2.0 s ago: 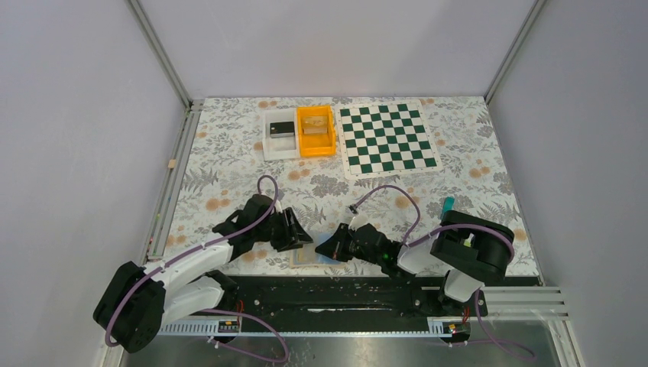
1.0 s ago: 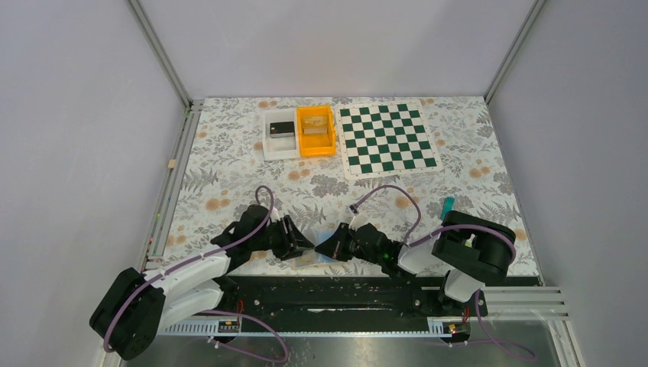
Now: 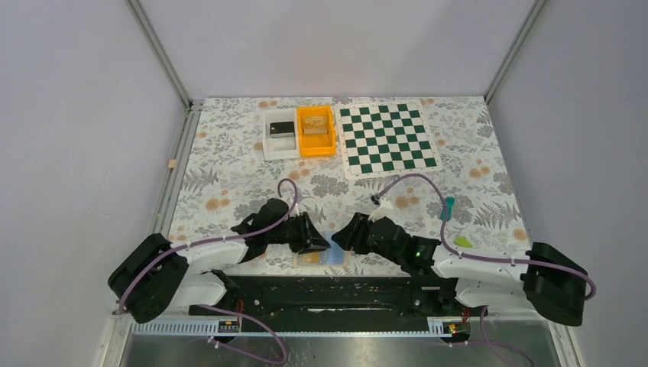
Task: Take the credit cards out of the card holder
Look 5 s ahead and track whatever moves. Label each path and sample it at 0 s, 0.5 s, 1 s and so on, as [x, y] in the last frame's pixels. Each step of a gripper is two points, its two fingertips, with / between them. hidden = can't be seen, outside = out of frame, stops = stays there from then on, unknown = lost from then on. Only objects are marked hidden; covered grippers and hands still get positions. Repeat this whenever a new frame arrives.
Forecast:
gold credit card: [311, 251] [310, 251] [310, 249] [311, 249] [311, 249] [312, 249] [312, 249] [313, 249] [317, 248] [327, 245] [335, 235]
robot's left gripper: [327, 248]/[330, 246] [331, 244]/[335, 242] [319, 230]/[323, 227] [301, 239]/[305, 237] [300, 249]/[301, 248] [301, 249]/[302, 248] [301, 249]/[303, 248] stops
robot's right gripper: [332, 236]/[343, 237] [326, 242]/[333, 241] [315, 246]/[322, 244] [313, 245]/[321, 244] [318, 245]/[325, 245] [316, 240]/[322, 241] [320, 245]/[323, 245] [314, 245]/[318, 245] [322, 242]/[322, 242] [332, 241]/[332, 241] [337, 238]/[337, 238]

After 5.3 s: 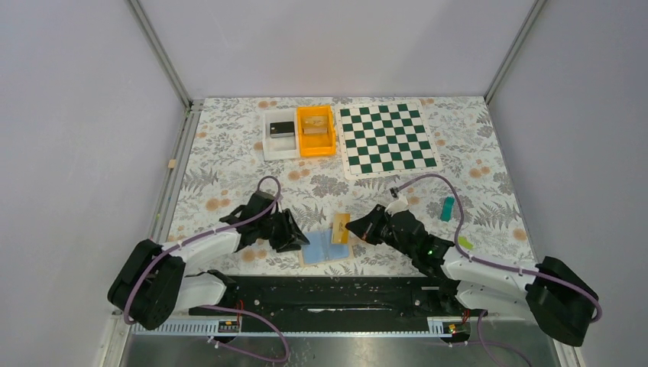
gold credit card: [340, 228] [342, 226] [341, 226] [340, 225] [338, 226] [334, 239] [332, 248] [332, 252] [330, 244] [334, 218] [340, 205]
robot's left gripper: [302, 247]/[309, 243] [324, 224]/[334, 220] [333, 226]/[339, 223] [337, 228]/[343, 225] [341, 228]/[341, 228] [338, 240]/[338, 240] [334, 251]/[334, 251] [334, 254]/[334, 254] [330, 244]/[334, 244] [324, 213]/[327, 212] [328, 202]/[329, 201]
robot's right gripper: [347, 224]/[347, 224] [349, 220]/[349, 220] [348, 221]/[348, 221] [346, 223]/[346, 223] [344, 225]/[347, 226] [344, 217]/[353, 212] [334, 239]/[338, 235] [334, 240]/[335, 239] [333, 235]/[333, 235] [344, 201]/[344, 201] [354, 196]/[354, 196]

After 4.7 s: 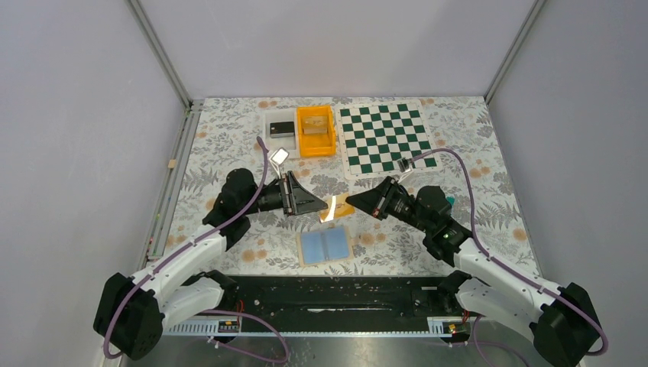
gold credit card: [336, 208] [342, 204] [340, 196] [314, 132] [309, 116] [314, 120] stops
robot's left gripper: [326, 206]/[328, 205] [329, 202]/[330, 201] [327, 192]/[327, 192] [301, 130]/[301, 130] [300, 109]/[300, 109] [306, 114]/[306, 114] [310, 111]/[310, 111] [311, 107]/[312, 105] [310, 105]/[313, 103] [308, 106]/[311, 103] [302, 107]/[306, 103]
robot's right gripper: [348, 198]/[348, 198] [355, 196]/[355, 196] [354, 196]/[360, 199] [359, 204]/[376, 207] [353, 208]/[373, 210] [349, 206]/[370, 207] [349, 206]/[370, 207] [352, 201]/[373, 202] stops

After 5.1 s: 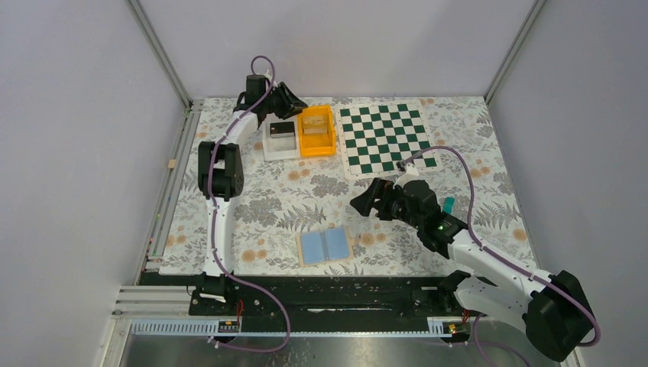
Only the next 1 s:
robot's left gripper: [303, 107]/[307, 104] [288, 107]/[304, 95] [275, 169]/[295, 165]
robot's right gripper: [351, 201]/[372, 202] [357, 203]/[381, 203] [373, 197]/[399, 196]

